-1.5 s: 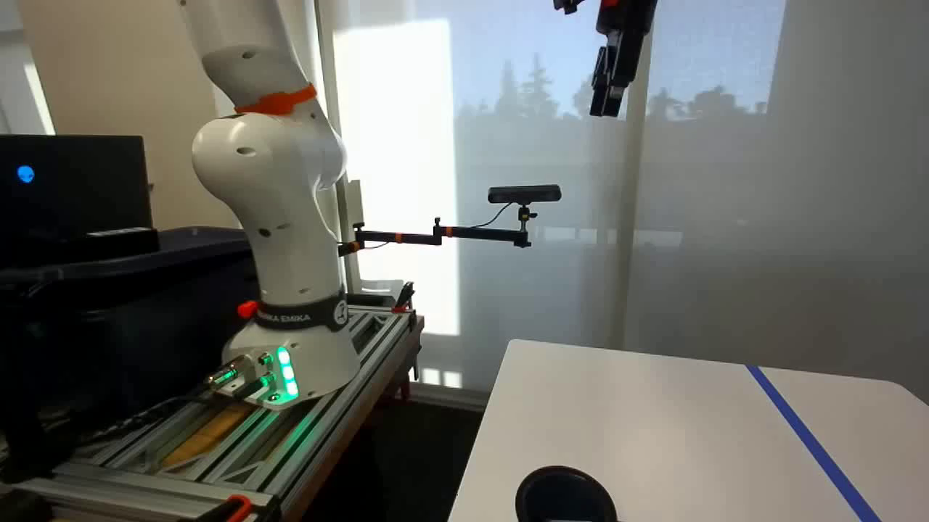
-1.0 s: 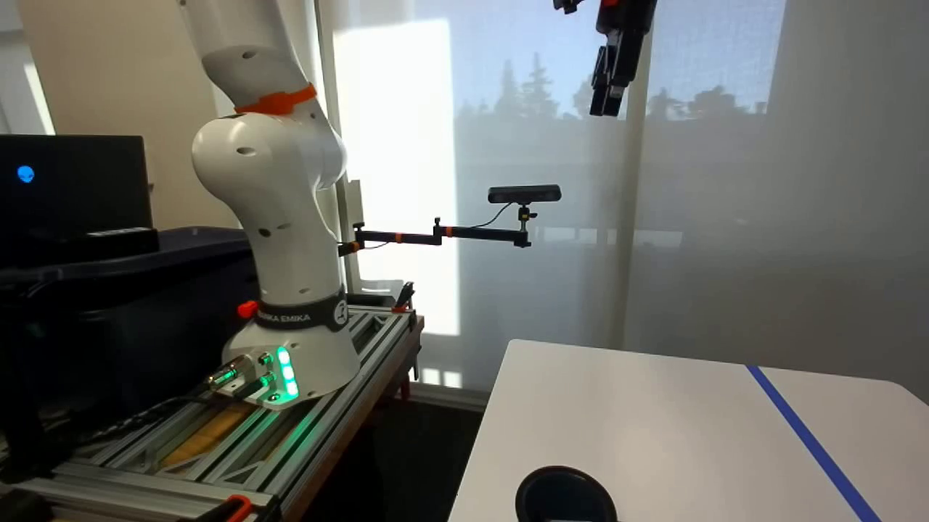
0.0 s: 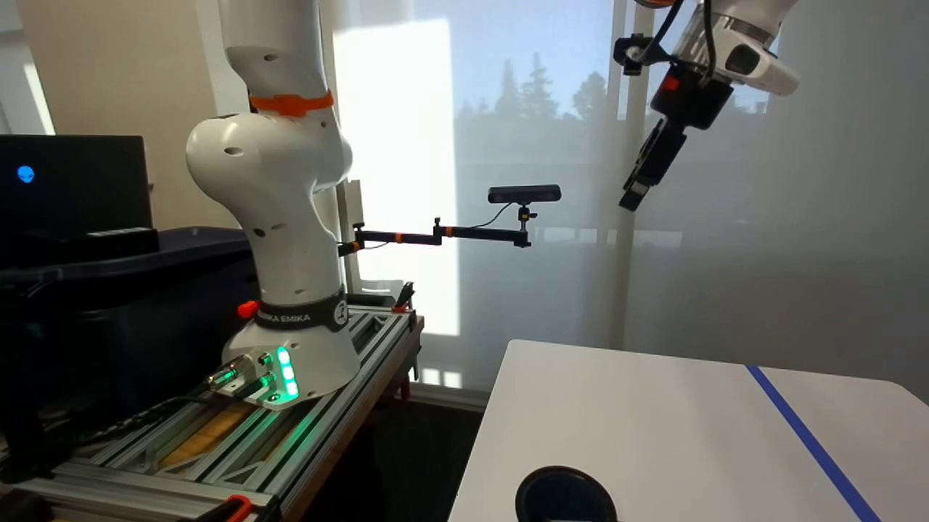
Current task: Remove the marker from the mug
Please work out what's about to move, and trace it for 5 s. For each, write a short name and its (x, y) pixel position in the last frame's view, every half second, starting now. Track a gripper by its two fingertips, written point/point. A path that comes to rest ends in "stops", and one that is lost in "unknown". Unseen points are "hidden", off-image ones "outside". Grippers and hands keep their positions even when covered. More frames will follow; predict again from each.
gripper: (627, 211)/(630, 196) (623, 267)/(644, 243) (606, 331)/(646, 309) (593, 395)/(645, 377) (589, 447)/(651, 436) (579, 501)/(647, 492) outside/(639, 521) outside outside outside outside

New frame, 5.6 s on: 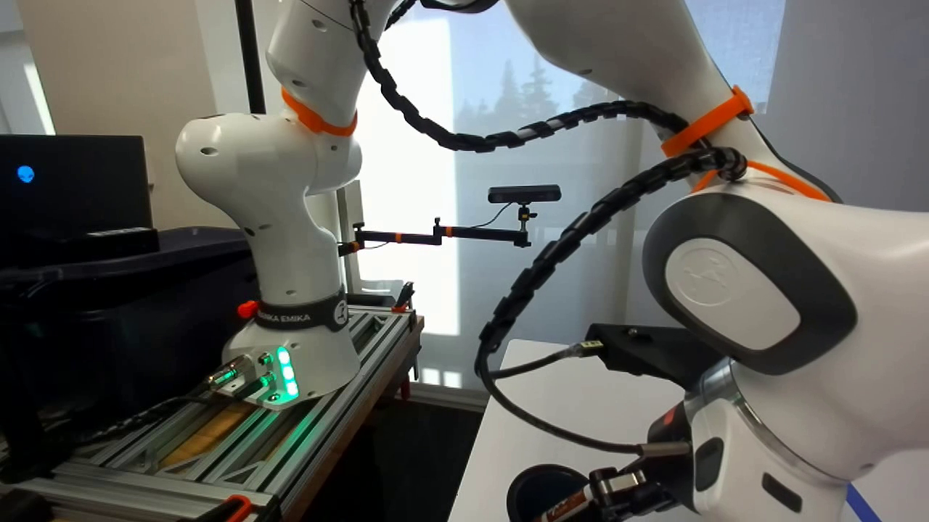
gripper: (593, 519)/(603, 517) (580, 518)/(617, 512) (599, 513)/(602, 513) (584, 512)/(625, 504) (571, 511)/(635, 495) (554, 504)/(615, 487) (551, 506)/(612, 489) (550, 515)/(602, 501) (561, 517)/(590, 510) stops

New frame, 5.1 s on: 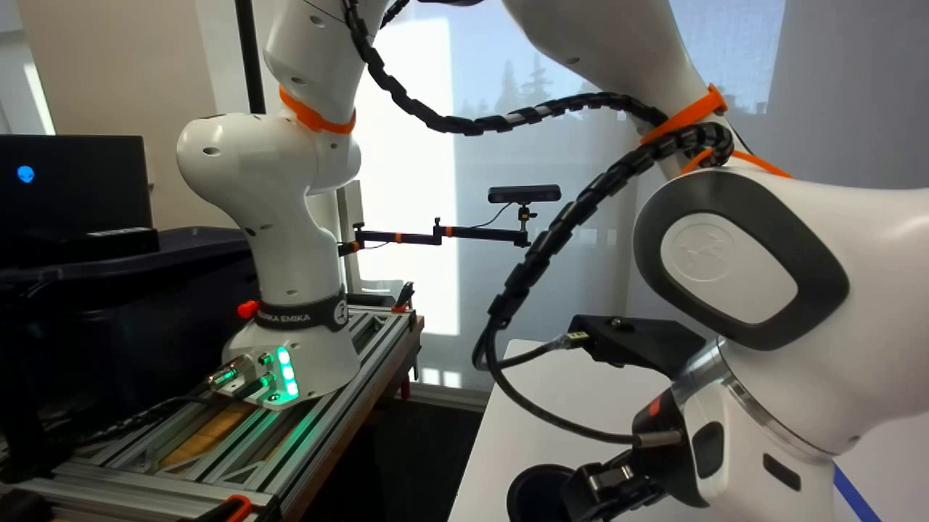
orange-capped marker: hidden hidden hidden (573, 512) (580, 477) (616, 431) (642, 431) (657, 441) (651, 449) (642, 464) (639, 481)
gripper: outside/(593, 515) outside outside (584, 518)/(598, 513) (597, 475)/(612, 471) (632, 427)/(651, 422) (670, 436)/(687, 431) (679, 451)/(693, 445) (674, 459)/(685, 454) (668, 476)/(677, 472) (667, 502)/(674, 498)

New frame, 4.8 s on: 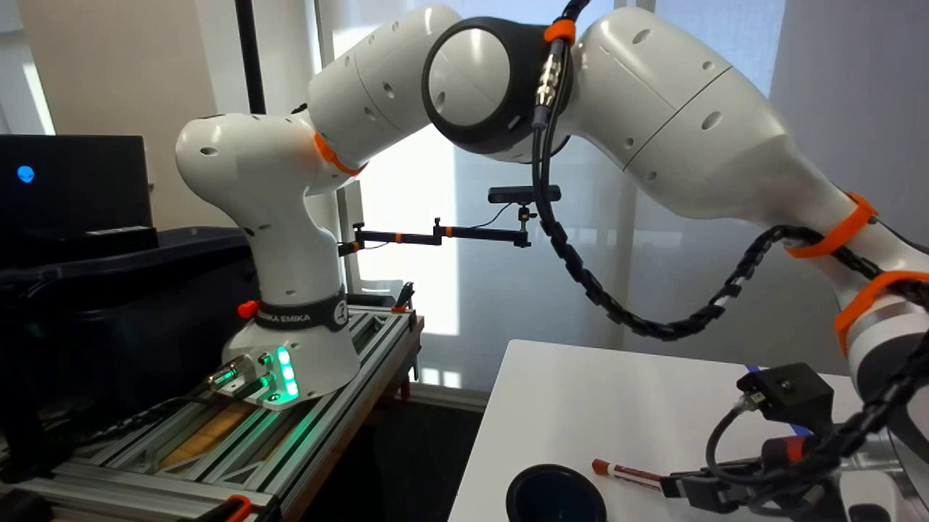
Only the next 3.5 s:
orange-capped marker: (634, 476) (645, 490) (658, 503) (653, 508) stops
gripper: (663, 492)/(671, 488) (685, 511)/(691, 506) outside/(760, 510) (789, 513)/(794, 474) (795, 442)/(788, 406) (734, 387)/(725, 356) (721, 369)/(712, 339) (720, 369)/(711, 340)

